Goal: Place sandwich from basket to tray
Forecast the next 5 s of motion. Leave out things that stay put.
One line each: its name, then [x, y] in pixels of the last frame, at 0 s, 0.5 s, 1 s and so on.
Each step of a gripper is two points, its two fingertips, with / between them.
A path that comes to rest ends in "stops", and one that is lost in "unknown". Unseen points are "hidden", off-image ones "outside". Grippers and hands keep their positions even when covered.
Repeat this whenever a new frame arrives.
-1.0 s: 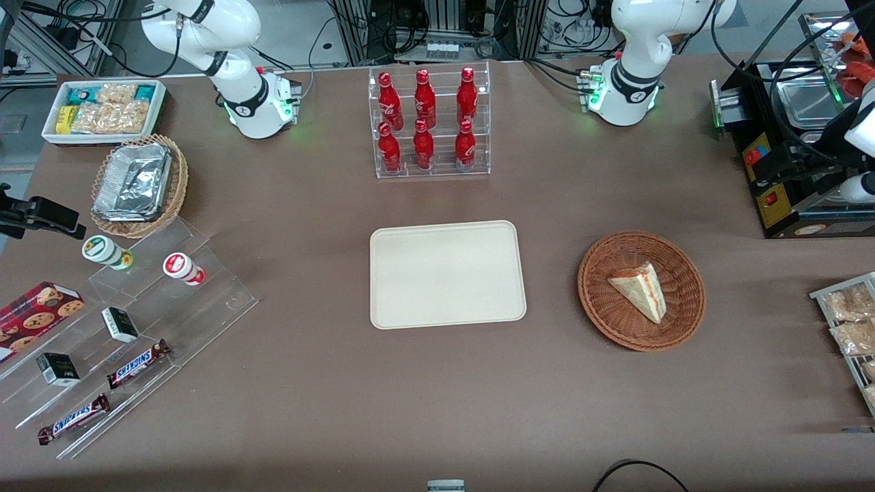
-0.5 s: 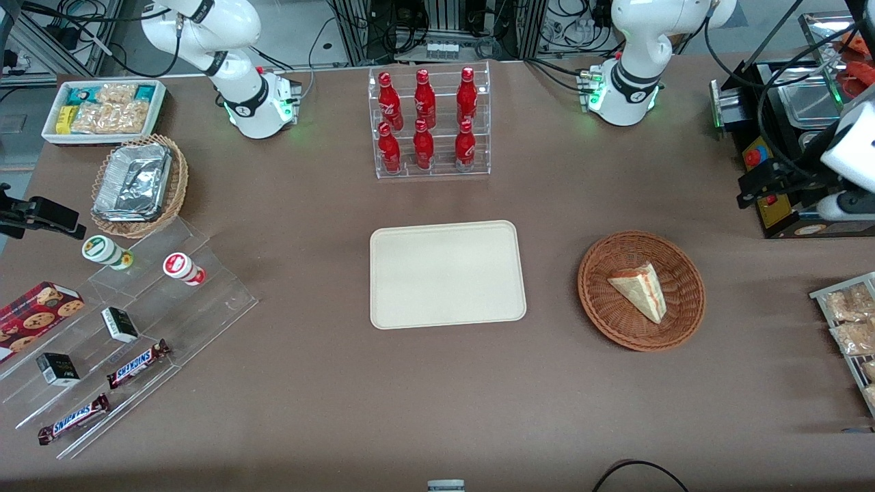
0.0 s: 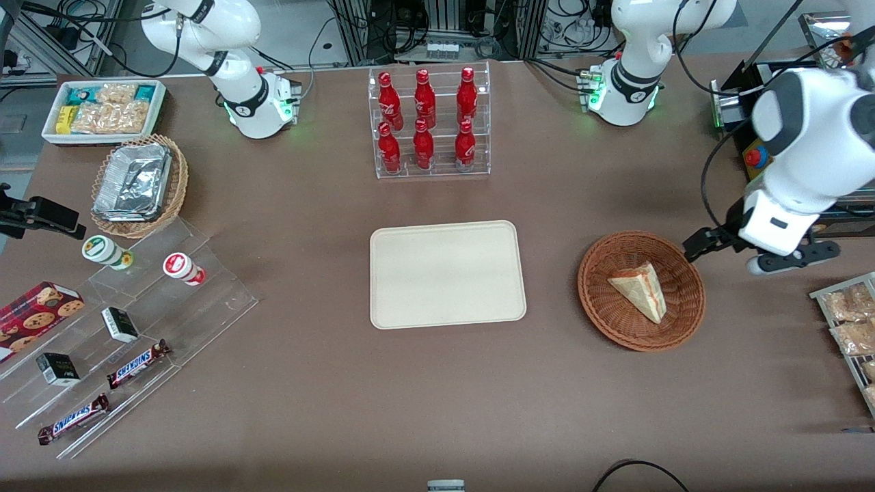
triangular sandwich: [640, 291] [640, 291] [640, 291] [631, 288] [608, 281] [566, 275] [486, 273] [451, 271] [448, 269] stops
gripper: [689, 259]/[732, 248] [646, 273]/[676, 251] [630, 286]/[656, 265] [631, 289]/[643, 279] [647, 276]/[655, 271] [538, 248]/[547, 246] [462, 250]/[469, 250] [445, 247]/[452, 247] [443, 250]/[451, 250] [432, 254]/[464, 251] [481, 244]/[526, 231]

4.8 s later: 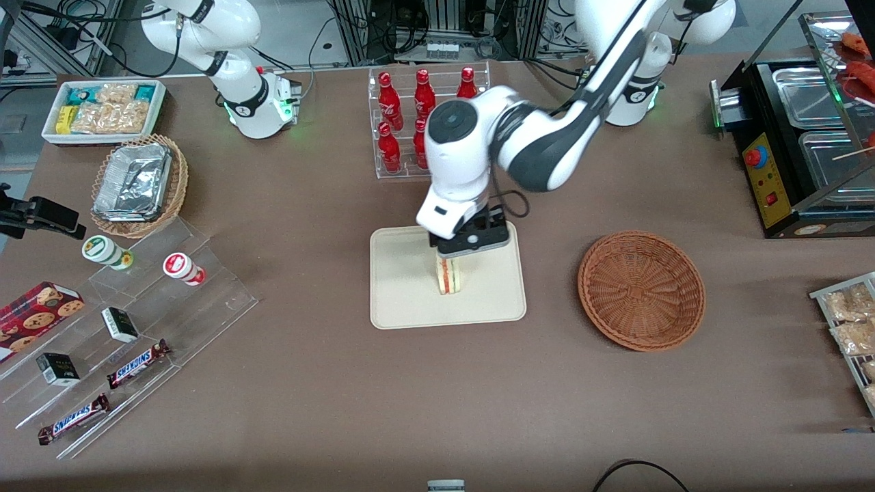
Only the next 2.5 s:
gripper: [449, 251]/[490, 242] [547, 224]/[598, 212] [668, 193]/[726, 189] [720, 178]/[779, 178] [730, 189]/[791, 189] unknown

